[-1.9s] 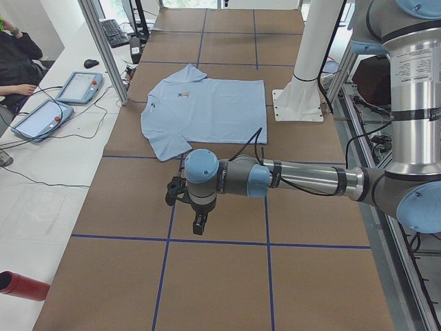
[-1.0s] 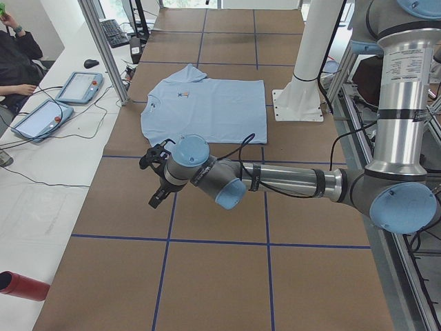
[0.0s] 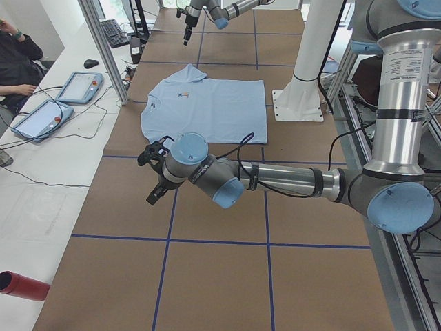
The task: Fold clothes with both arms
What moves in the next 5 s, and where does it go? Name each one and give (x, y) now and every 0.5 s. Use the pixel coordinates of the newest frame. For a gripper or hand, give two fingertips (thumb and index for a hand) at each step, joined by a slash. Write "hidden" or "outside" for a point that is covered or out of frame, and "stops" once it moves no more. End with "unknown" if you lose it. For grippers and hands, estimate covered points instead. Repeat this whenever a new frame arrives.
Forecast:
human hand on the left: (2, 23)/(0, 20) (2, 20)/(0, 17) (3, 17)/(1, 14) (3, 16)/(1, 12) (4, 14)/(2, 11) (5, 13)/(2, 10) (6, 13)/(4, 9) (8, 13)/(5, 9) (9, 12)/(6, 9) (5, 13)/(3, 10) (3, 14)/(1, 11)
robot's left gripper: (154, 200)/(171, 181) (154, 199)/(171, 181) (154, 199)/(171, 181) (154, 199)/(171, 181) (154, 198)/(171, 180) (154, 198)/(171, 180) (154, 198)/(171, 180) (154, 198)/(171, 180) (152, 196)/(169, 178) (144, 180)/(163, 164) (144, 162)/(158, 147)
robot's right gripper: (185, 45)/(185, 40) (187, 62)/(187, 57) (189, 67)/(189, 62) (190, 68)/(190, 65) (187, 66)/(187, 66) (183, 74)/(183, 74) (181, 84)/(181, 83) (179, 86)/(179, 86) (176, 86)/(178, 83) (168, 67)/(170, 58) (174, 36)/(173, 28)

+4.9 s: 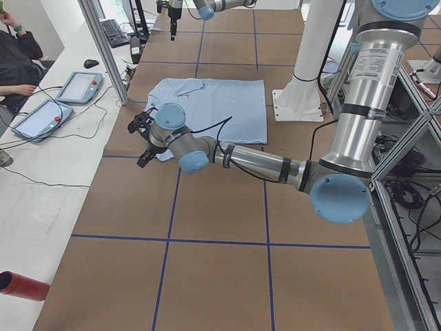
robot's left gripper: (144, 165)/(159, 149) (147, 158)/(156, 142) (155, 157)/(158, 146) (158, 160)/(161, 150) (160, 161)/(162, 153) (161, 162)/(163, 156) (161, 155)/(162, 154) (165, 137)/(165, 137) (173, 122)/(173, 122) (174, 121)/(174, 121) (174, 119)/(175, 116)
robot's right gripper: (172, 42)/(171, 35) (179, 20)/(177, 14) (183, 17)/(182, 11) stops

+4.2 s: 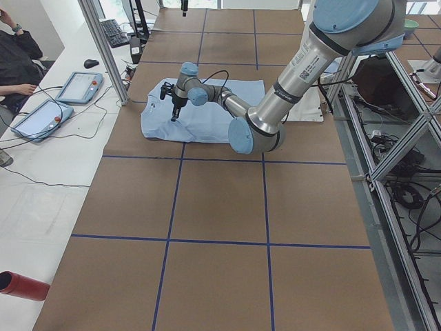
robot's left gripper: (173, 121)/(173, 121) (174, 121)/(174, 121) (177, 117)/(179, 109) (190, 113)/(193, 100) (213, 116)/(215, 101) (238, 127)/(237, 112) (256, 138)/(254, 126) (261, 145)/(258, 134) (262, 145)/(260, 136) (263, 143)/(262, 137) (263, 137)/(263, 137)
robot's right gripper: (184, 17)/(182, 11) (184, 17)/(182, 11) (185, 21)/(184, 16) (199, 37)/(200, 32) (227, 51)/(231, 47) (248, 61)/(253, 58) (252, 63)/(256, 60) (252, 64)/(256, 61) (252, 64)/(256, 61) (252, 65)/(257, 62) (255, 68)/(260, 65)

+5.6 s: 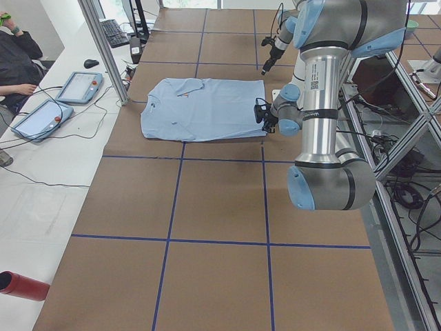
light blue t-shirt: (205, 110) (205, 110) (205, 110) (205, 110) (205, 109) (205, 109) (211, 106) (217, 103) (213, 106) (208, 108) (204, 109)
robot's left gripper: (263, 130)/(263, 129) (263, 128)/(263, 128) (263, 128)/(263, 127) (263, 127)/(263, 127) (263, 127)/(263, 126) (263, 125)/(263, 124) (271, 103)/(271, 103) (275, 85)/(275, 85) (254, 87)/(254, 86) (215, 98)/(215, 97) (187, 112)/(187, 112)
robot's right gripper: (262, 75)/(266, 71) (262, 80)/(266, 76) (260, 81)/(264, 77) (260, 83)/(263, 80) (261, 83)/(263, 81) (260, 79)/(260, 79) (264, 55)/(264, 55) (262, 45)/(262, 45) (245, 47)/(245, 47) (218, 53)/(218, 53) (198, 64)/(198, 64)

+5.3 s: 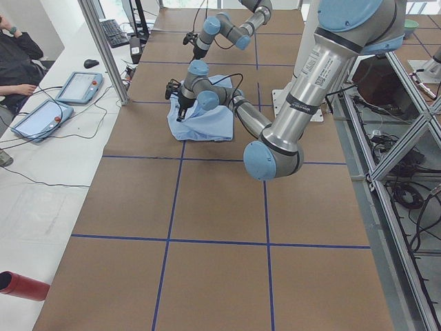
robot's left gripper: (178, 122)/(179, 121) (175, 127)/(175, 127) (173, 129)/(175, 124) (170, 134)/(175, 122) (168, 134)/(174, 123) (172, 129)/(178, 117) (193, 130)/(196, 116) (223, 138)/(222, 129) (230, 140)/(229, 133) (230, 136)/(230, 133) (230, 139)/(230, 136)
robot's right gripper: (191, 69)/(191, 69) (187, 73)/(187, 73) (186, 74)/(188, 68) (185, 72)/(186, 61) (184, 72)/(185, 60) (187, 72)/(189, 62) (198, 61)/(200, 55) (201, 58)/(204, 51) stops

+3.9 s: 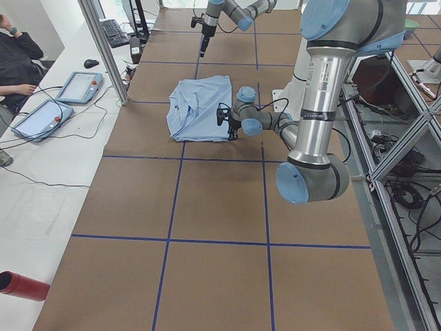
light blue t-shirt: (201, 110) (201, 110) (201, 110) (200, 110) (199, 112) (198, 114) (191, 120) (180, 128) (176, 130) stops
robot's left gripper: (229, 140)/(229, 133) (230, 135)/(230, 132) (230, 139)/(230, 135) (231, 138)/(230, 135) (231, 138)/(231, 137) (220, 140)/(220, 140) (182, 154)/(182, 154) (139, 157)/(140, 157) (135, 157)/(137, 153) (140, 157)/(147, 144) (140, 157)/(147, 143)
robot's right gripper: (201, 57)/(203, 51) (201, 57)/(203, 51) (201, 57)/(203, 51) (201, 57)/(203, 51) (201, 57)/(203, 51) (201, 58)/(203, 51) (201, 58)/(203, 51) (200, 57)/(203, 51) (196, 65)/(200, 59) (190, 86)/(197, 80) (194, 97)/(200, 90)

